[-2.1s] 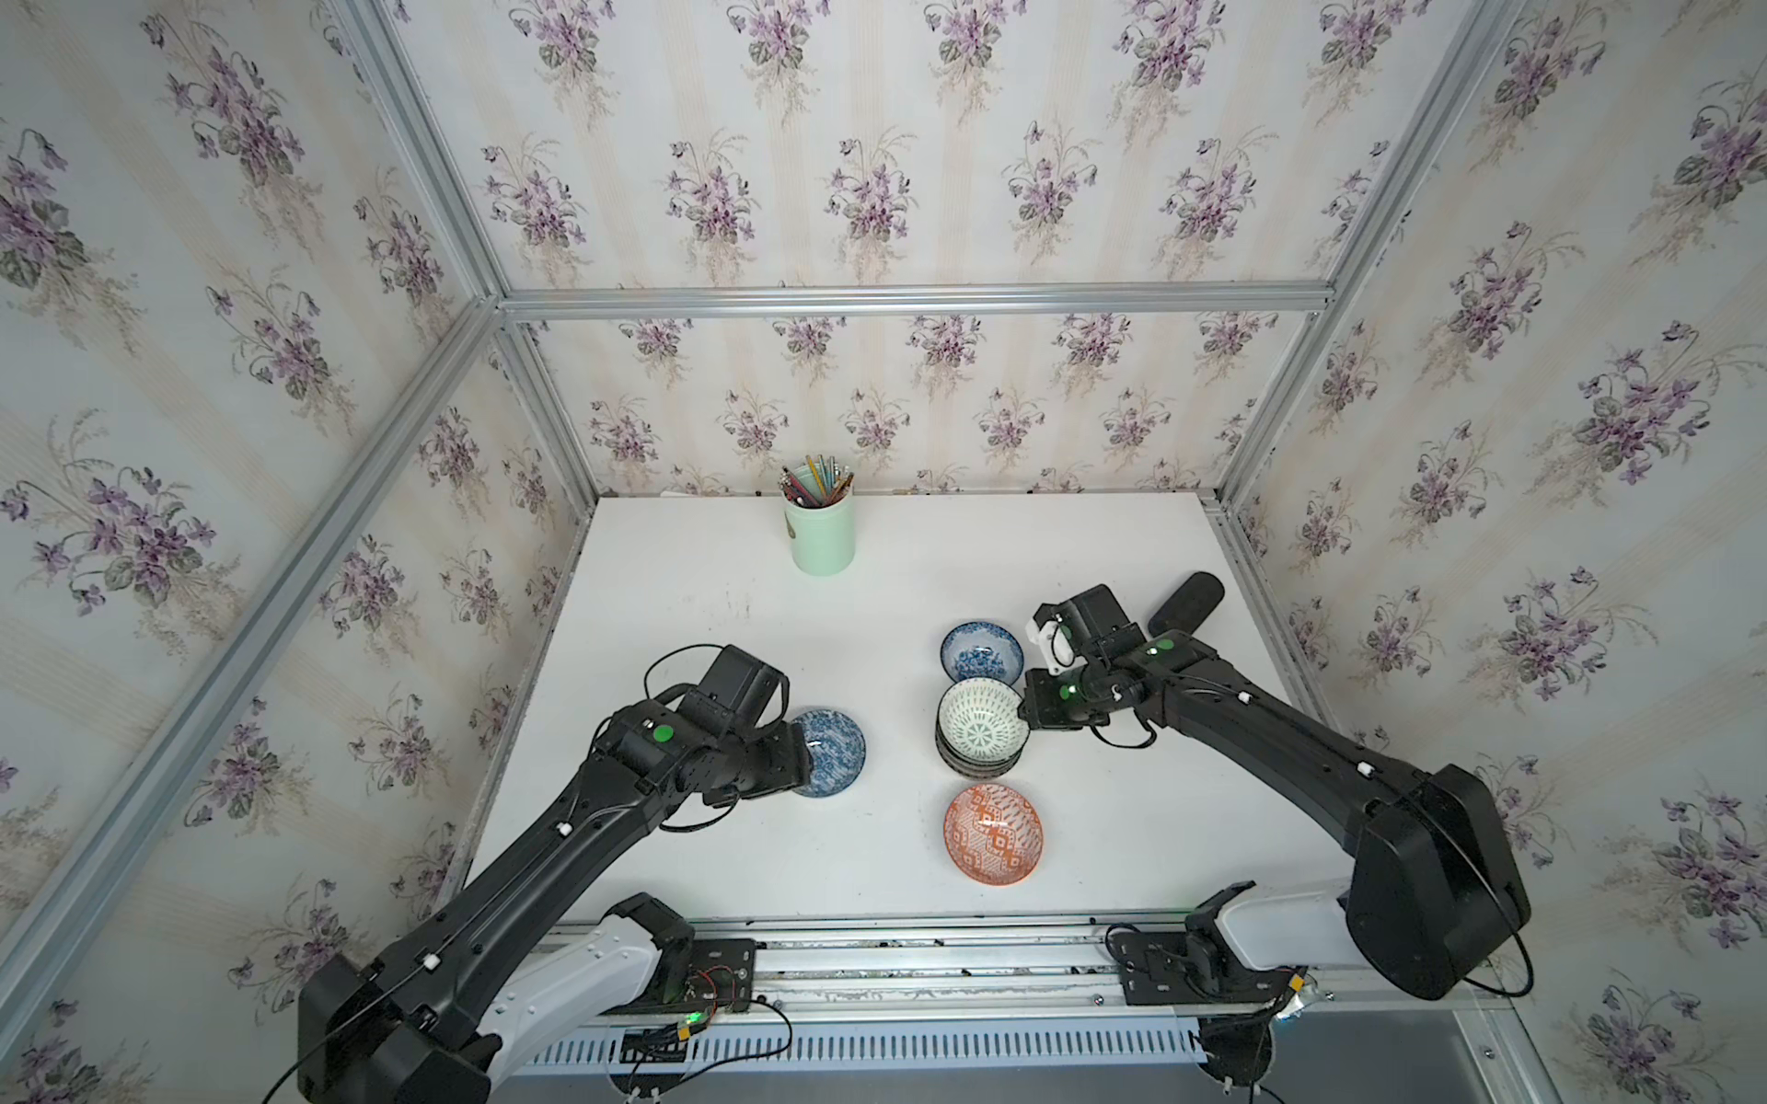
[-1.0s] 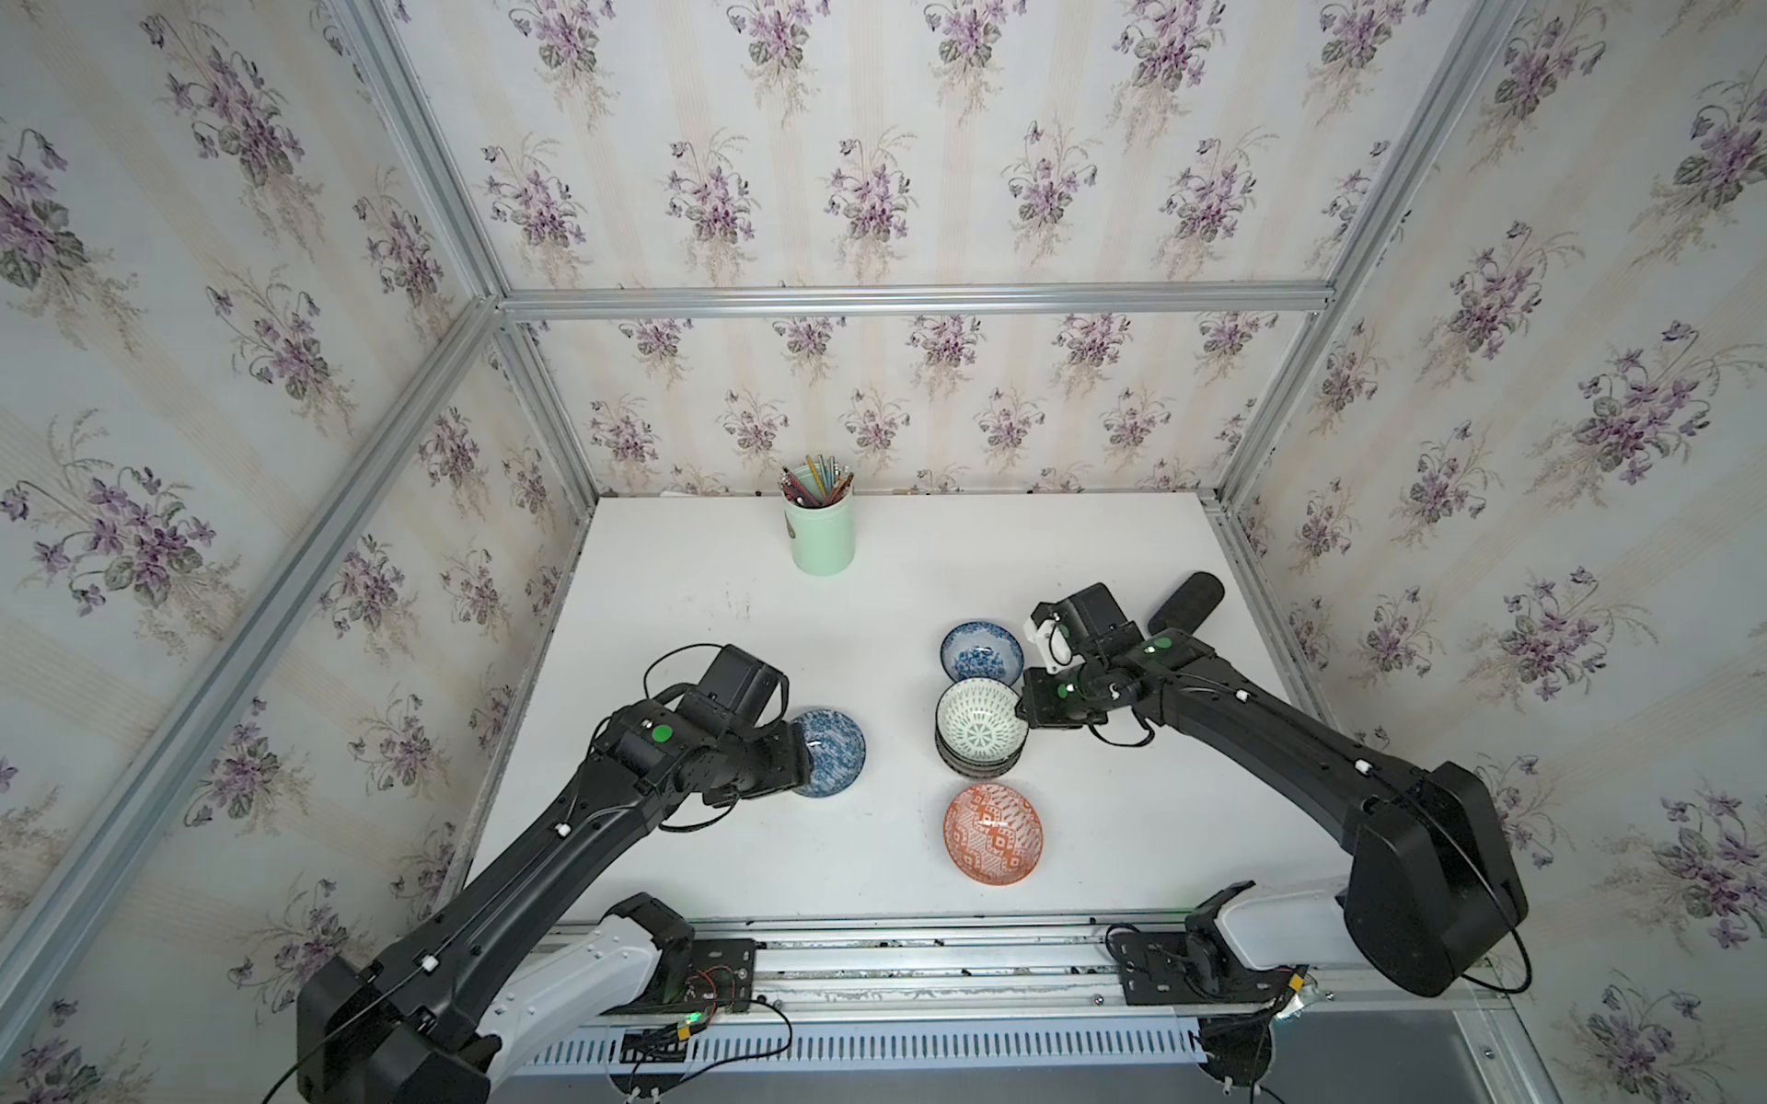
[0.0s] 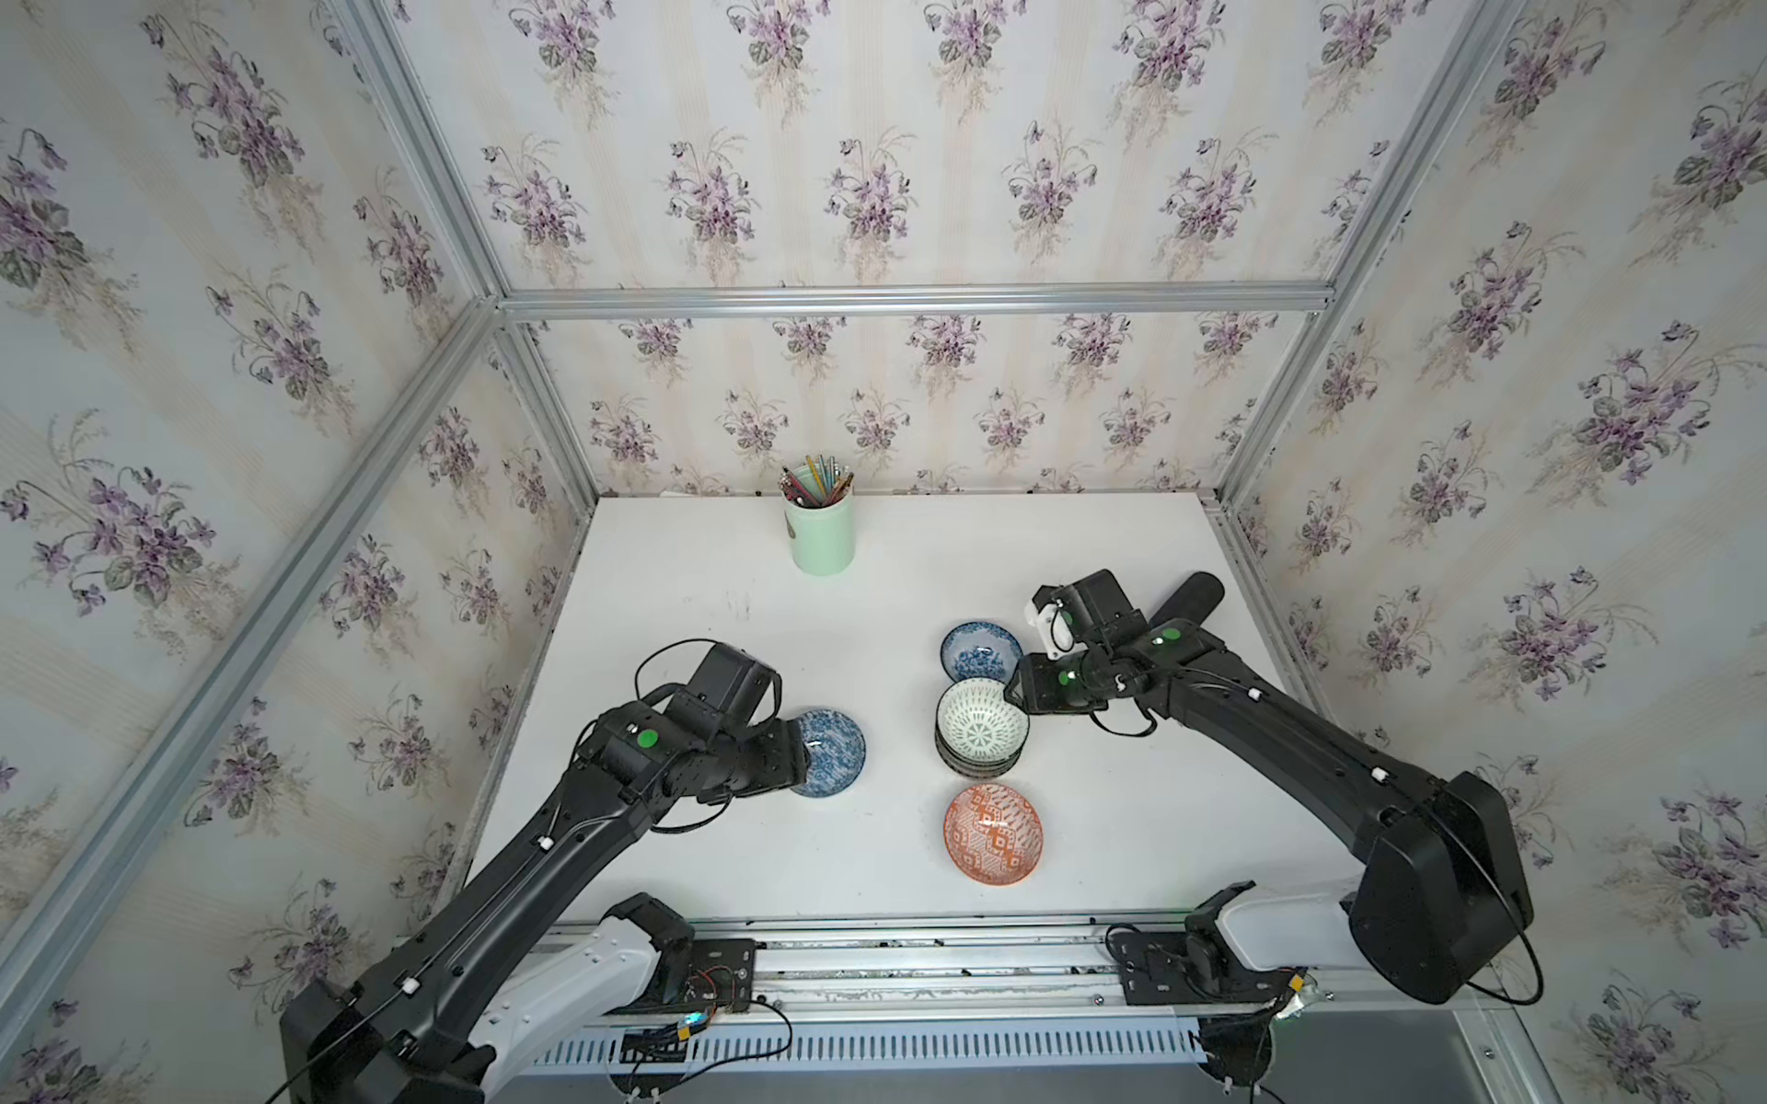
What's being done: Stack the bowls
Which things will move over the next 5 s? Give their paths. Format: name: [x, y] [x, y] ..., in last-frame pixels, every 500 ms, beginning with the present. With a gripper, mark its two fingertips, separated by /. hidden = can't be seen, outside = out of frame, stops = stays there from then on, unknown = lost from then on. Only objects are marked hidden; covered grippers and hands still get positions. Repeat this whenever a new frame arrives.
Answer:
orange patterned bowl: [994, 834] [994, 834] [994, 834] [994, 834] [991, 832] [982, 824] [952, 793] [921, 761] [899, 748] stops
robot's left gripper: [758, 773]/[808, 760] [750, 789]/[800, 776] [753, 808]/[802, 793] [753, 810]/[802, 795] [753, 812]/[801, 797] [752, 815]/[801, 800] [758, 806]/[806, 791] [785, 754]/[829, 743] [811, 743]/[841, 736] [832, 749]/[849, 745] [839, 756]/[852, 753]
robot's right gripper: [1006, 696]/[1032, 696] [1029, 706]/[1055, 706] [1021, 791]/[1045, 790] [1022, 818]/[1044, 817] [1031, 827]/[1041, 827] [1030, 826]/[1033, 826] [1020, 818]/[1023, 817] [971, 758]/[975, 757] [934, 728]/[937, 727] stops

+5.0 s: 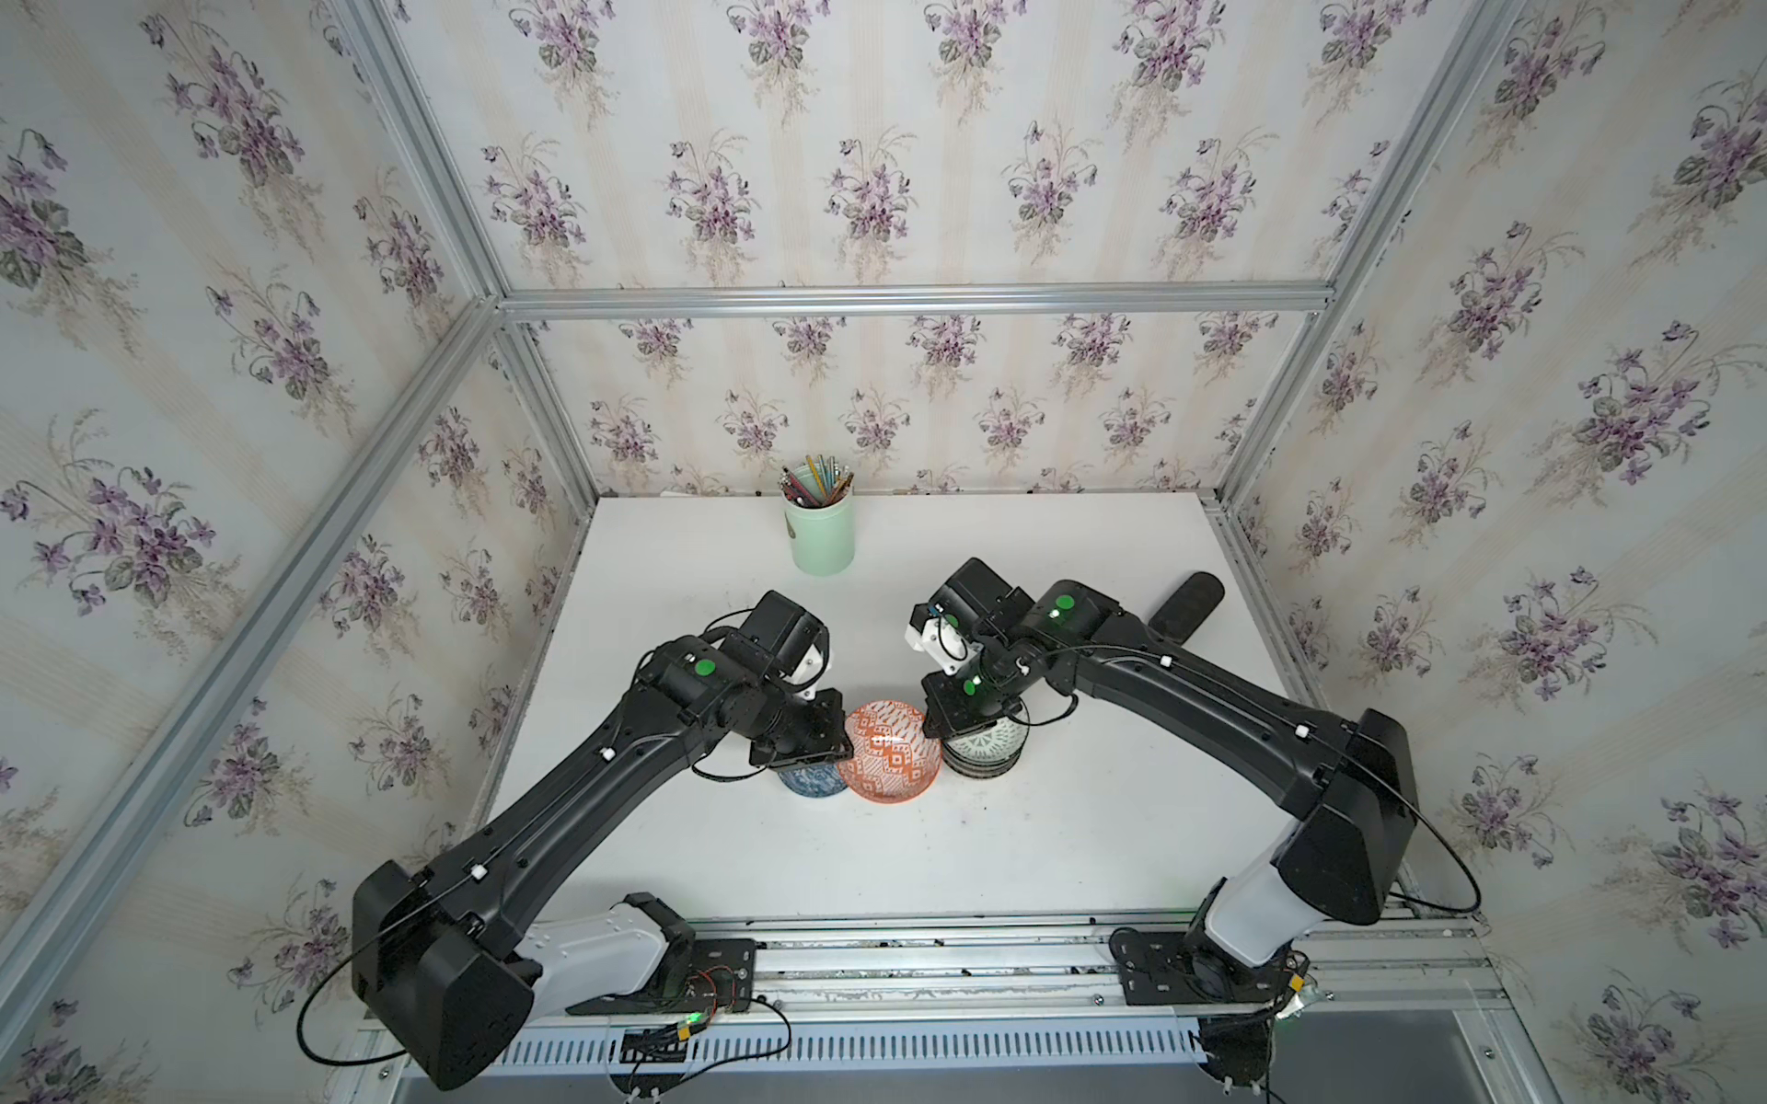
orange patterned bowl: [889, 751] [881, 753] [863, 753] [848, 751] [834, 749] stops
robot's left gripper: [839, 756]/[852, 753] [837, 756]/[839, 756] [822, 757]/[824, 756] [801, 753]/[804, 753] [788, 759]/[790, 758] stops
robot's right gripper: [927, 732]/[930, 731] [921, 732]/[925, 731] [900, 703]/[937, 689] [953, 648]/[992, 640] [971, 662]/[1010, 655] [971, 659]/[1010, 652] [971, 664]/[1008, 658] stops

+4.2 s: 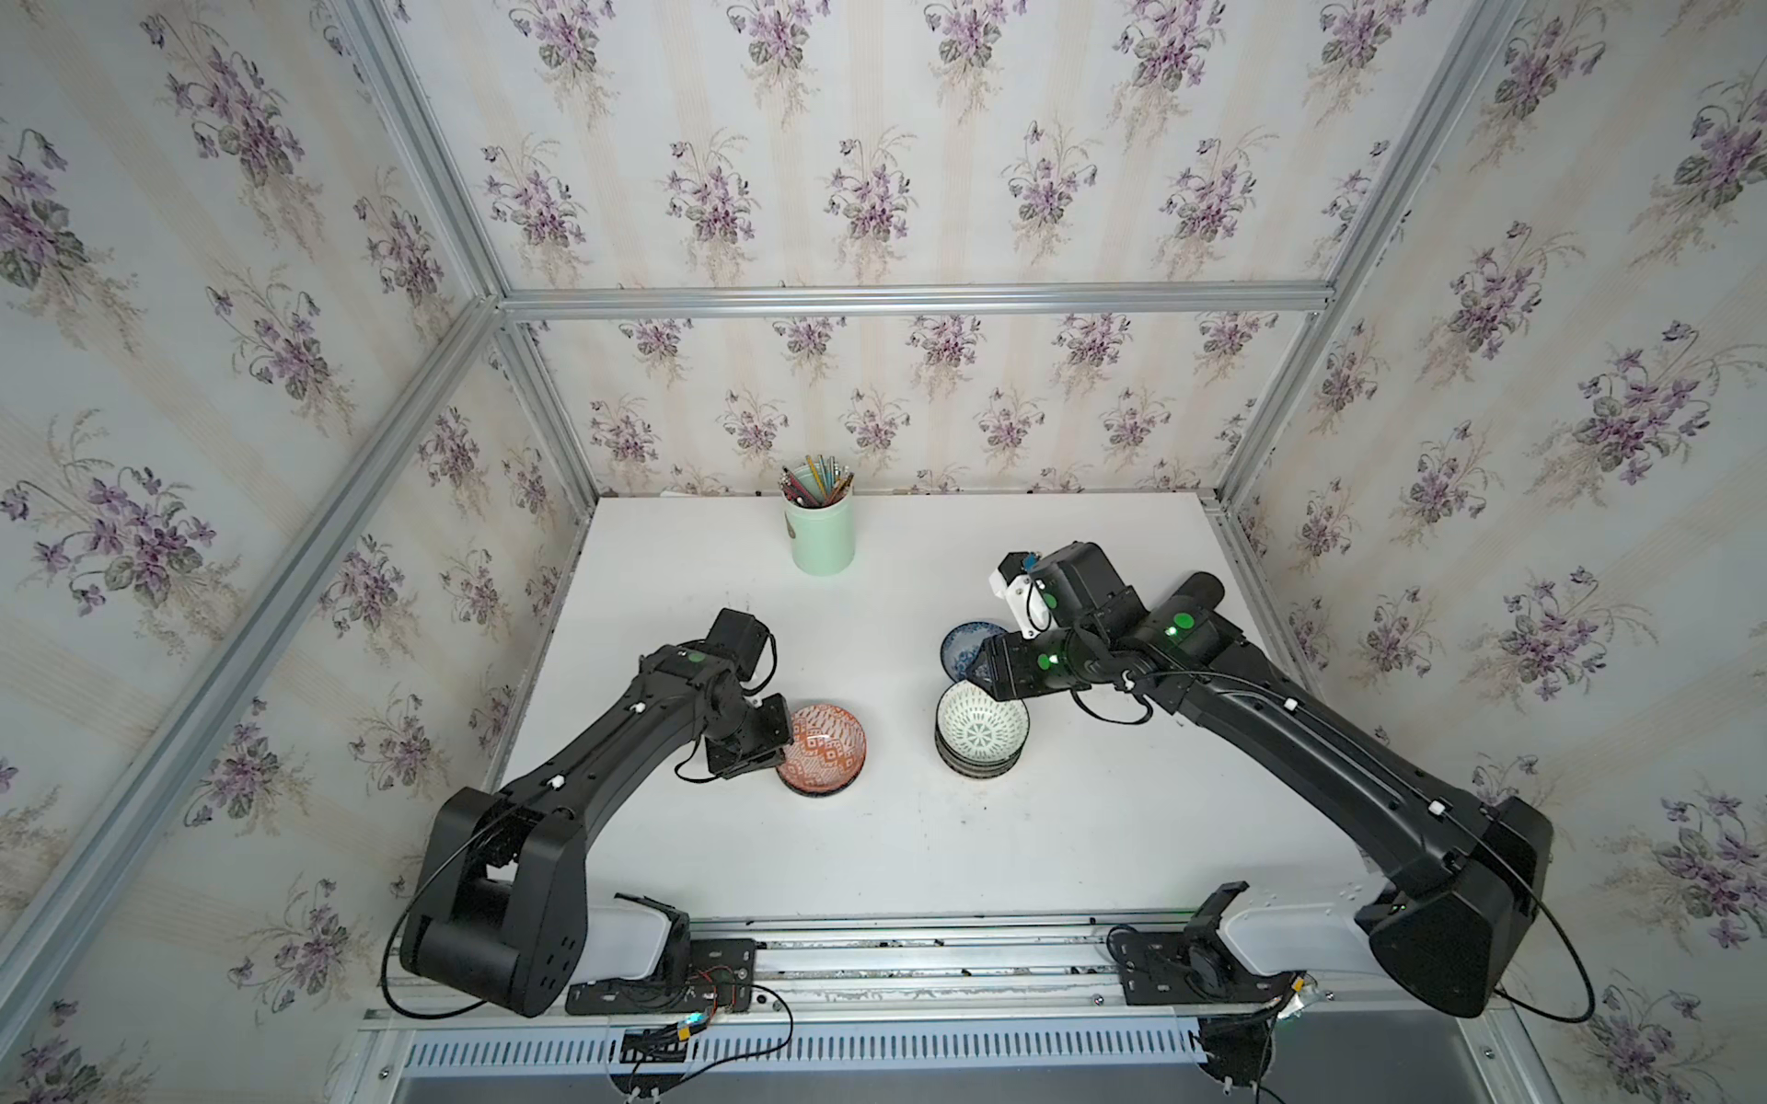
robot's left gripper: [781, 760]/[783, 760] [781, 761]/[783, 760] [777, 763]/[794, 756] [780, 764]/[784, 762] [782, 767]/[783, 766] [778, 729]/[798, 722] [777, 739]/[788, 735] [772, 743]/[783, 739] [760, 730]/[778, 723] [743, 760]/[774, 748] [745, 763]/[775, 751]
robot's right gripper: [969, 674]/[1006, 667] [968, 674]/[1005, 668] [968, 674]/[1005, 668] [970, 678]/[1006, 672] [971, 682]/[1007, 676] [970, 681]/[1007, 676] [970, 681]/[1006, 675] [969, 679]/[1006, 674] [988, 650]/[1024, 649] [1020, 634]/[1047, 637] [1012, 656]/[1026, 658]

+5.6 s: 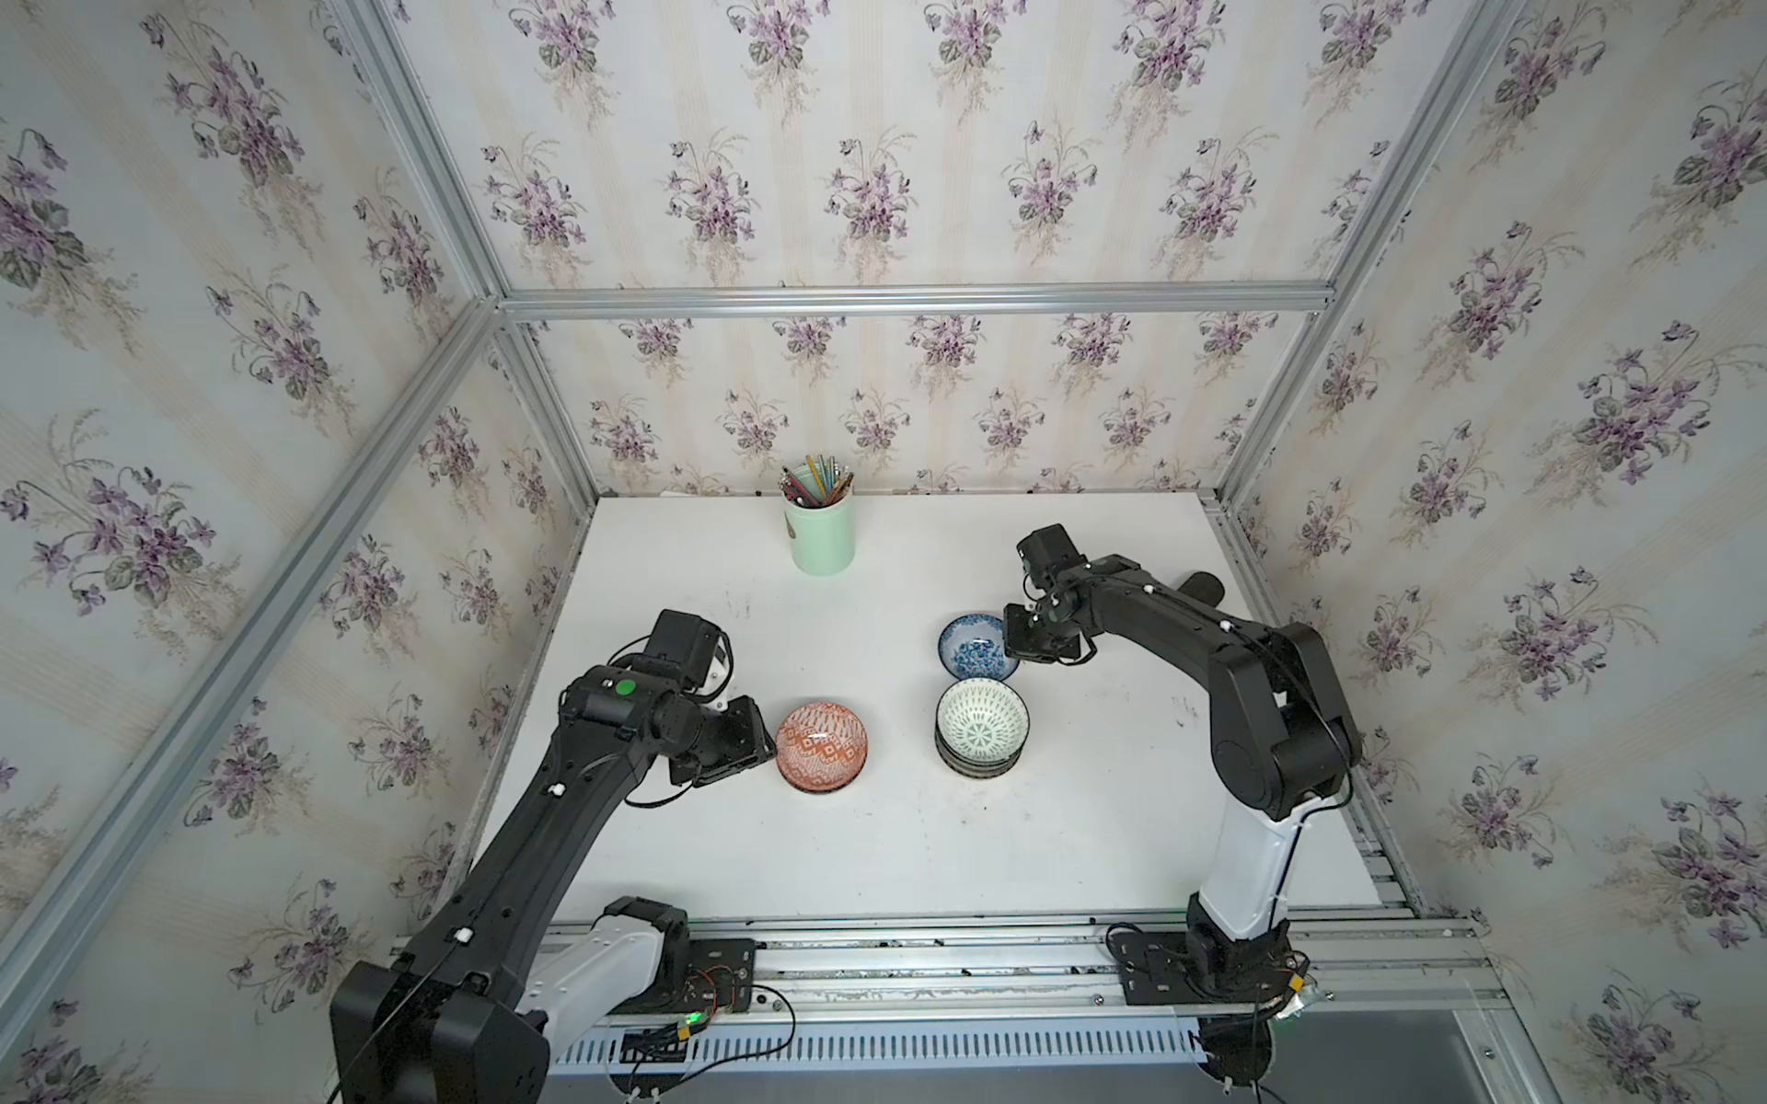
blue and white floral bowl: [980, 649] [958, 585] [887, 668] [854, 716] [847, 724] [842, 729] [836, 726] [823, 737] stops
robot's left gripper: [746, 763]/[775, 751] [753, 718]/[781, 706] [771, 699]/[797, 687] [781, 719]/[803, 709] [791, 728]/[804, 723] [799, 733]/[801, 732] [793, 733]/[795, 732] [779, 743]/[780, 742] stops
robot's right gripper: [1013, 652]/[1018, 653] [990, 591]/[994, 592] [920, 670]/[925, 669] [888, 705]/[893, 704] [881, 709]/[885, 707] [879, 712]/[884, 710] [863, 704]/[897, 693] [895, 662]/[931, 652] [901, 675]/[937, 666] stops

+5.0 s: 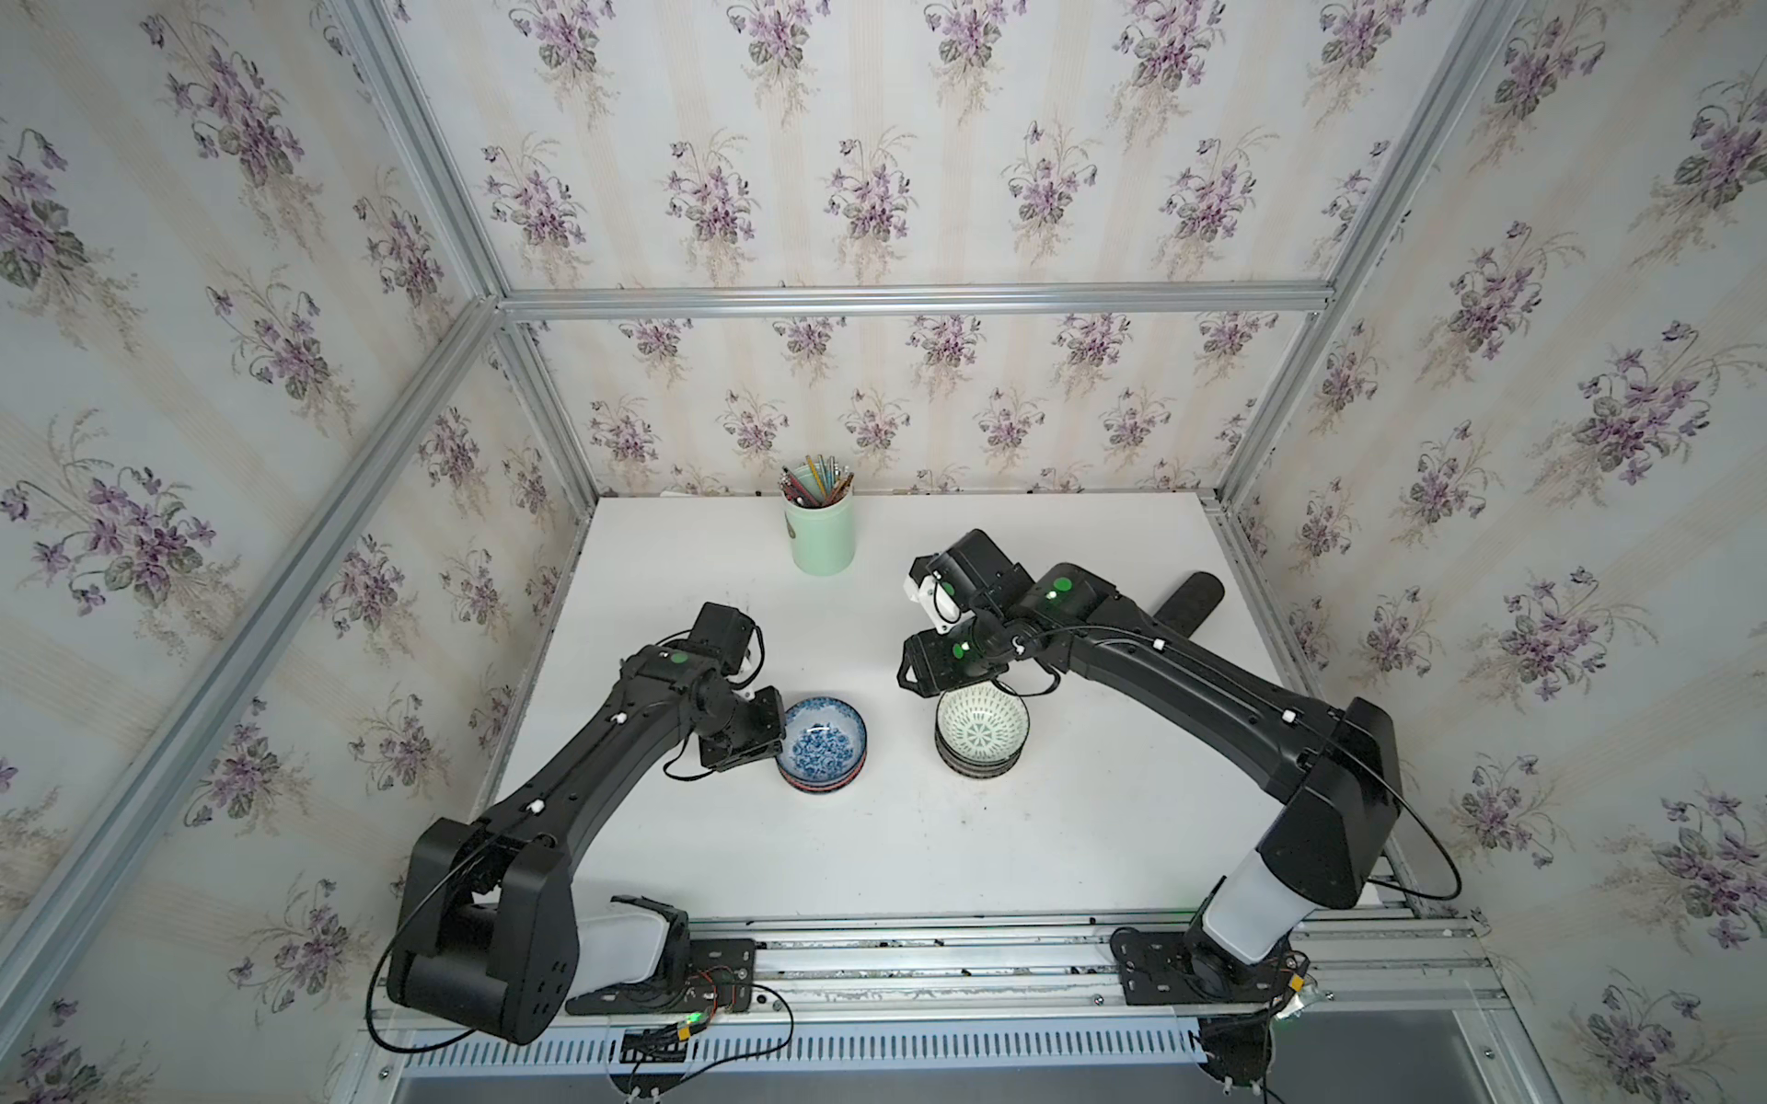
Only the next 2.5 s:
robot's left gripper: [779, 750]/[780, 750] [770, 754]/[788, 746] [684, 679]/[737, 664] [644, 667]/[702, 657] [653, 642]/[716, 635] [654, 643]/[718, 636]
robot's right gripper: [901, 680]/[936, 671] [901, 680]/[935, 671] [1018, 608]/[1088, 610] [1138, 649]/[1210, 668] [1147, 631]/[1217, 648] [1140, 627]/[1209, 642]

